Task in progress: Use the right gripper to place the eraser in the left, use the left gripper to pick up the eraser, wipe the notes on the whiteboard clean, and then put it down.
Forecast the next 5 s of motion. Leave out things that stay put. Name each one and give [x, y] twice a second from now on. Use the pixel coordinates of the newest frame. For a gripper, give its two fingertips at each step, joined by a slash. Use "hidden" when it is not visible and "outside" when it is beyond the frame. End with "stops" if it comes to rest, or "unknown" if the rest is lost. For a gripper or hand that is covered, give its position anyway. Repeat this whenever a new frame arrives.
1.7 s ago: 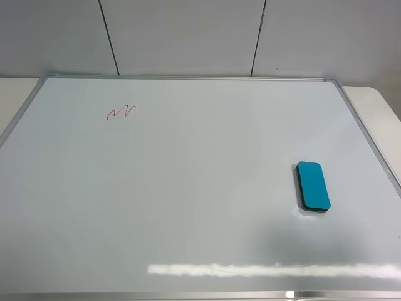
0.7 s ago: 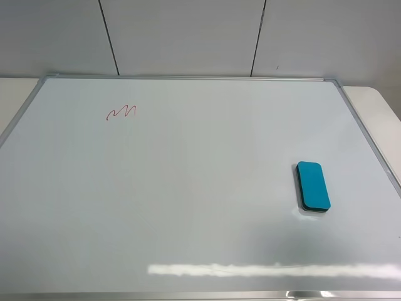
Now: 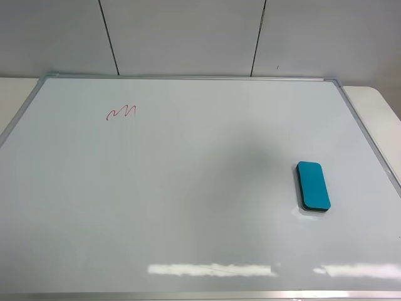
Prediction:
blue whiteboard eraser: [313, 186] [313, 186] [313, 186] [313, 186] [313, 186] [313, 186] [293, 183] [262, 179] [222, 193] [188, 197] [143, 203]
right gripper: outside outside outside [341, 167]/[345, 170] [332, 173]/[336, 176] [322, 180]/[327, 182] [299, 179]/[303, 181] [268, 173]/[272, 176] [227, 184]/[231, 187] [191, 187]/[195, 189] [143, 191]/[148, 192]

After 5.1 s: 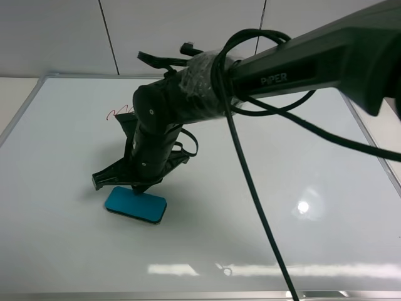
blue whiteboard eraser: [135, 205] [115, 202] [105, 200] stops
right gripper: [135, 192]/[139, 193] [114, 189]/[118, 190] [106, 166]/[109, 166] [149, 95]/[152, 95] [196, 41]/[200, 41] outside outside outside outside outside outside

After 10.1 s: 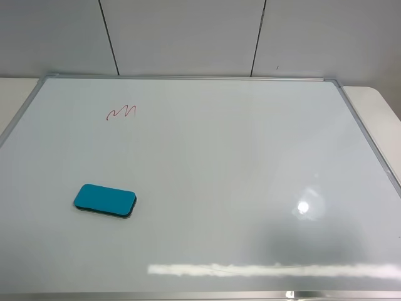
left gripper: outside outside outside outside [39, 206]/[31, 130] [52, 210]/[52, 138] [73, 217]/[85, 149] [84, 220]/[102, 157] [84, 223]/[107, 163] [84, 230]/[110, 171] [89, 229]/[112, 172]

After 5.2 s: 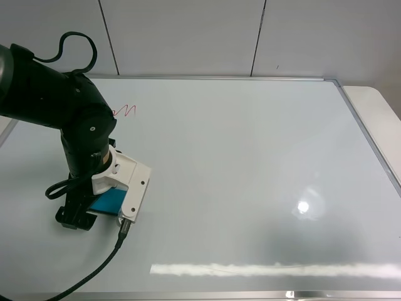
blue whiteboard eraser: [105, 201] [105, 201] [105, 200] [108, 198] [116, 186] [71, 164] [46, 139] [58, 126] [78, 120] [93, 117] [96, 119]
left gripper: [92, 224]/[113, 169] [95, 224]/[115, 169] [96, 222]/[113, 174] [103, 209]/[107, 185] [120, 194]/[106, 179] [83, 171]/[56, 170] [60, 144]/[29, 148] [70, 130]/[42, 133] [89, 123]/[65, 127] [104, 119]/[82, 123] [107, 122]/[85, 126]

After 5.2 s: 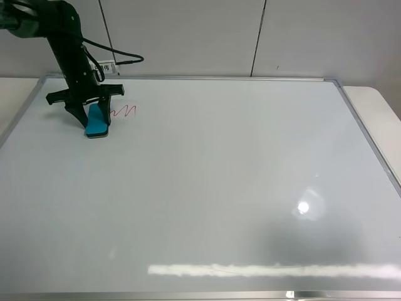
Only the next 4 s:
blue whiteboard eraser: [98, 120] [134, 116] [148, 111] [123, 108] [95, 110] [97, 113] [122, 115] [137, 112] [134, 107]
left gripper: [109, 124]/[86, 127] [145, 119]/[123, 122] [159, 114]/[138, 118] [134, 111]/[113, 114] [106, 114]/[84, 116] [108, 119]/[86, 119] [133, 120]/[111, 120] [148, 117]/[126, 117] [145, 111]/[124, 113]

